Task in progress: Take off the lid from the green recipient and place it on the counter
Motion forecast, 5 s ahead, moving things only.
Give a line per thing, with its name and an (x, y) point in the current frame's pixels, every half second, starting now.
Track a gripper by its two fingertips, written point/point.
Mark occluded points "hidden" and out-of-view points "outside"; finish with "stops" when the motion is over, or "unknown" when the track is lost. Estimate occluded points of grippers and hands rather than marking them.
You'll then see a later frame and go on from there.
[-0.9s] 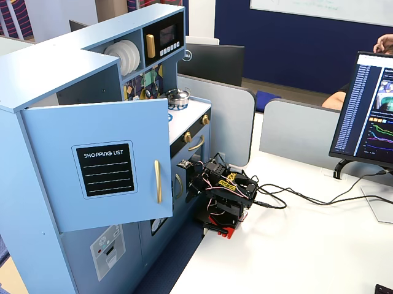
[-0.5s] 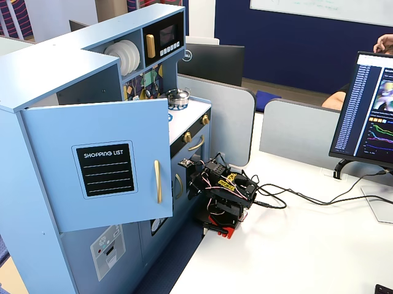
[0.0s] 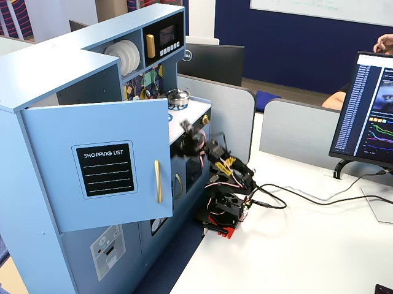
green lid: hidden hidden hidden hidden hidden hidden (150, 94) (159, 103) (170, 115) (170, 118) (170, 119)
black robot gripper: (167, 159)/(167, 156) (156, 126)/(157, 123) (154, 124)/(156, 117) (152, 123)/(154, 116) (150, 124)/(152, 116) (149, 123)/(151, 119) (156, 104)/(157, 101) (164, 109)/(165, 106) (173, 121)/(174, 118) (174, 129)/(177, 123) (184, 150)/(186, 144)

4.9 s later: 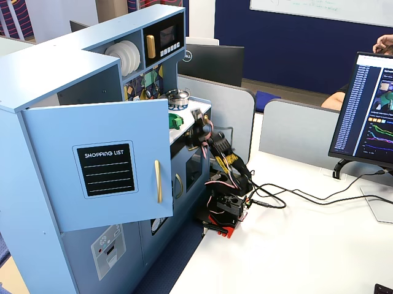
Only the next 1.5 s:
black robot gripper: (184, 140)/(186, 134) (186, 188)/(188, 185) (186, 202)/(187, 200) (187, 201)/(188, 200)

